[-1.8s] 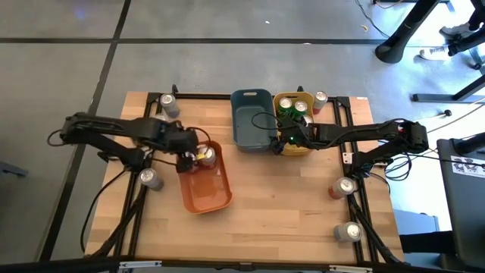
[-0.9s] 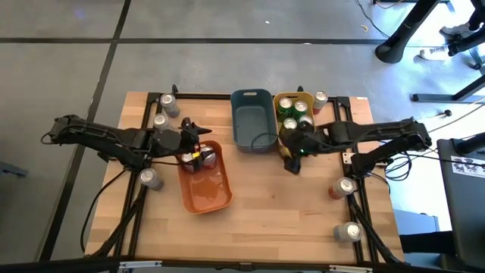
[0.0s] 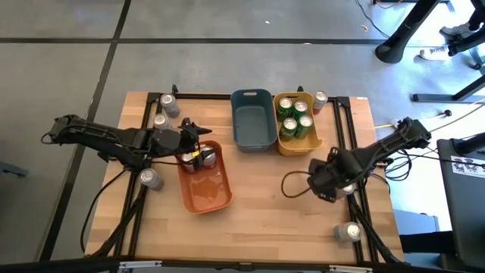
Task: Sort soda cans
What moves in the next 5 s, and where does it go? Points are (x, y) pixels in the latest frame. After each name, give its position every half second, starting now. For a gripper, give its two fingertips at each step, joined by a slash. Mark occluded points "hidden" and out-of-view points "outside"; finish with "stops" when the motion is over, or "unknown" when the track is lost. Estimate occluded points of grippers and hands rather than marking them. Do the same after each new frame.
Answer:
silver and red can: (341, 188) hidden hidden hidden hidden (264, 177) (233, 170) (226, 171) (222, 168) (217, 163) (209, 169)
robot's left gripper: (212, 132)/(218, 149) (212, 133)/(218, 150) (212, 133)/(218, 150) (212, 133)/(218, 150) (212, 133)/(218, 150) (214, 148)/(216, 166) (214, 161)/(214, 170) (218, 171)/(218, 171) (217, 174)/(217, 174) (198, 164)/(198, 164) (194, 157)/(194, 158)
robot's right gripper: (324, 186)/(329, 167) (341, 193)/(345, 174) (346, 194)/(349, 176) (345, 197)/(348, 180) (324, 193)/(329, 180) (267, 181)/(272, 166) (236, 178)/(239, 162) (231, 174)/(234, 158) (217, 173)/(221, 158) (213, 168)/(217, 153) (204, 173)/(209, 159)

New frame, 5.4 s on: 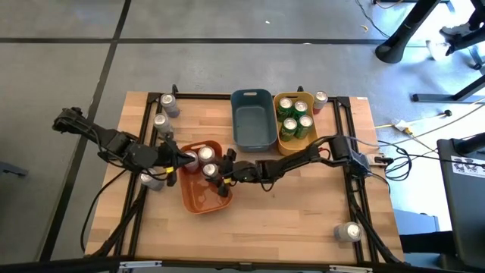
robot's left gripper: (195, 159)/(195, 159) (195, 159)/(195, 159) (195, 159)/(195, 159) (195, 158)/(195, 159) (196, 157)/(196, 157) (198, 142)/(198, 142) (199, 133)/(199, 134) stops
robot's right gripper: (206, 176)/(210, 162) (206, 177)/(211, 160) (214, 169)/(220, 151) (233, 136)/(245, 119) (263, 103)/(277, 89) (296, 81)/(312, 69) (319, 78)/(335, 68) (321, 86)/(336, 74) (317, 92)/(332, 81) (316, 100)/(328, 88) (315, 105)/(325, 93)

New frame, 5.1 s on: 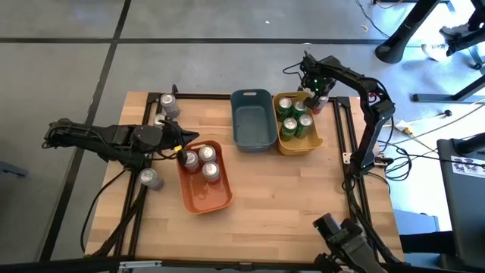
silver and red can: (319, 102) (320, 103) (324, 93) (301, 89) (265, 108) (233, 139) (217, 155) (214, 157) (210, 158) (209, 157) (211, 154)
robot's left gripper: (199, 134)/(199, 134) (199, 134)/(199, 134) (199, 133)/(199, 134) (199, 133)/(199, 134) (199, 134)/(199, 134) (200, 136)/(200, 136) (204, 138)/(204, 138) (206, 142)/(206, 142) (202, 141)/(202, 141) (204, 146)/(204, 146) (200, 152)/(200, 152)
robot's right gripper: (314, 106)/(324, 94) (318, 105)/(325, 96) (322, 95)/(332, 85) (307, 90)/(317, 80) (267, 111)/(274, 98) (240, 145)/(243, 129) (221, 165)/(223, 149) (217, 162)/(219, 145) (217, 162)/(219, 146) (215, 162)/(218, 145) (215, 156)/(219, 140)

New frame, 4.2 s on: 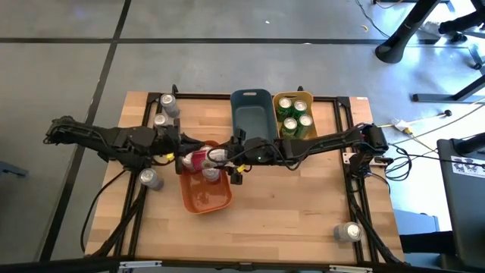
silver and red can: (208, 159) (210, 156) (212, 153) (214, 151) (216, 170) (216, 186) stops
robot's left gripper: (205, 144)/(205, 144) (203, 148)/(203, 148) (202, 153)/(202, 153) (201, 155)/(201, 155) (194, 149)/(194, 149) (192, 144)/(192, 144) (193, 146)/(193, 146) (194, 146)/(194, 146) (193, 146)/(194, 149) (197, 189)/(194, 197) (200, 217)/(198, 223)
robot's right gripper: (215, 164)/(217, 147) (215, 159)/(218, 143) (214, 156)/(218, 140) (209, 157)/(212, 140) (213, 171)/(214, 154) (212, 191)/(212, 175) (213, 192)/(213, 177) (212, 190)/(213, 171) (224, 190)/(223, 168) (231, 198)/(230, 176) (234, 204)/(234, 182)

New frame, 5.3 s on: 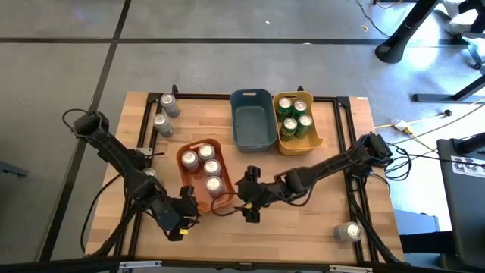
orange plastic bin: (205, 176) (205, 175) (205, 173) (204, 168) (202, 145) (203, 125) stops
silver and red can: (212, 170) (213, 169) (213, 167) (211, 163) (210, 140) (211, 121) stops
silver and red can: (214, 187) (215, 186) (214, 184) (212, 180) (210, 155) (209, 135) stops
silver and red can: (191, 162) (191, 161) (191, 159) (192, 153) (191, 130) (195, 111) stops
silver and red can: (207, 154) (207, 153) (207, 151) (208, 147) (206, 125) (209, 107) stops
robot's left gripper: (201, 217)/(200, 222) (201, 212)/(201, 217) (204, 205)/(204, 210) (194, 197)/(194, 202) (194, 169)/(193, 174) (192, 149)/(192, 153) (190, 152)/(189, 156) (190, 145)/(191, 150) (177, 108)/(186, 119) (167, 103)/(178, 114) (160, 103)/(175, 117)
robot's right gripper: (234, 207)/(236, 185) (234, 206)/(236, 184) (234, 206)/(236, 184) (233, 207)/(236, 186) (232, 204)/(236, 182) (232, 199)/(235, 178) (232, 195)/(234, 174) (241, 181)/(241, 161) (244, 166)/(245, 147) stops

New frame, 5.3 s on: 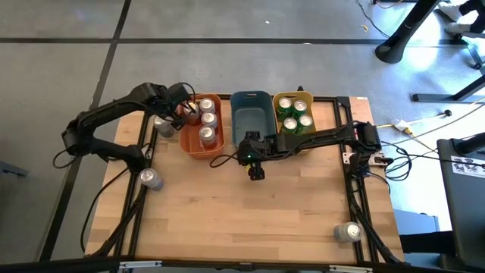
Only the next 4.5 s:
silver and blue can: (163, 125) (163, 126) (163, 126) (164, 125) (168, 114) (180, 107) (211, 105) (232, 108) (241, 113) (243, 111)
robot's left gripper: (162, 105)/(176, 118) (156, 110)/(170, 122) (155, 117)/(167, 130) (158, 121)/(166, 131) (152, 110)/(161, 120) (158, 98)/(169, 109) (198, 95)/(205, 107) (224, 102)/(229, 115) (229, 104)/(232, 118) (237, 97)/(241, 111)
robot's right gripper: (246, 167)/(244, 148) (243, 169)/(241, 150) (243, 170)/(241, 150) (249, 168)/(247, 149) (256, 163)/(255, 142) (270, 160)/(271, 140) (259, 131)/(266, 111) (251, 115)/(254, 106) (252, 109)/(252, 109) (251, 113)/(251, 113)

